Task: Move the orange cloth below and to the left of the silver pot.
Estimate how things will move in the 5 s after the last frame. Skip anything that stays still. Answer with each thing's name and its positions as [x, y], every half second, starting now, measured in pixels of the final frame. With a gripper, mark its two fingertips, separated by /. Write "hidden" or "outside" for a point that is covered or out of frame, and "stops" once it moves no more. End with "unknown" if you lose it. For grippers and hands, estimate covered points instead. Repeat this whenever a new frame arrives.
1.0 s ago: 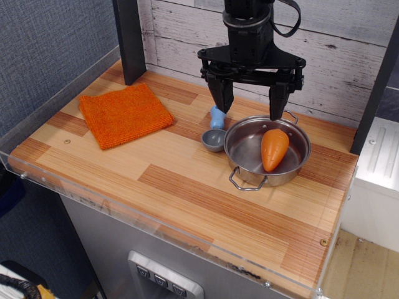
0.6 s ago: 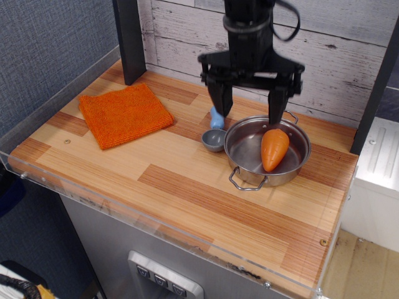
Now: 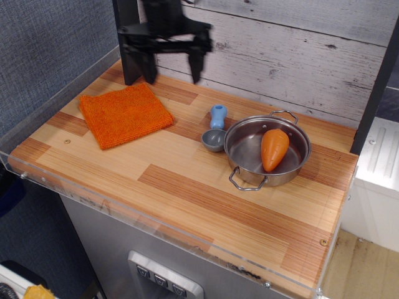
orange cloth: [125, 115] [125, 115] [125, 115] [125, 115] [127, 120] [130, 125] [148, 149] [178, 182] [200, 203] [195, 201] [193, 196]
black robot gripper: [151, 83]/[196, 83] [122, 86]/[163, 86] [113, 101]/[153, 101] [105, 115]/[143, 117] [105, 123]/[144, 124] [108, 128]/[147, 130] [125, 150]/[165, 155] [153, 179]/[195, 191] [172, 202]/[215, 218] [164, 196]/[208, 208] [164, 173]/[211, 179]

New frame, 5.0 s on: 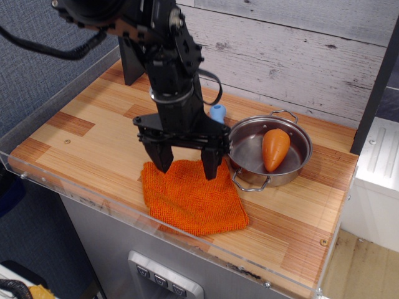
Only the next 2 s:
black robot gripper: [164, 173]/[211, 179] [166, 145]/[214, 149] [166, 140]/[215, 143] stops

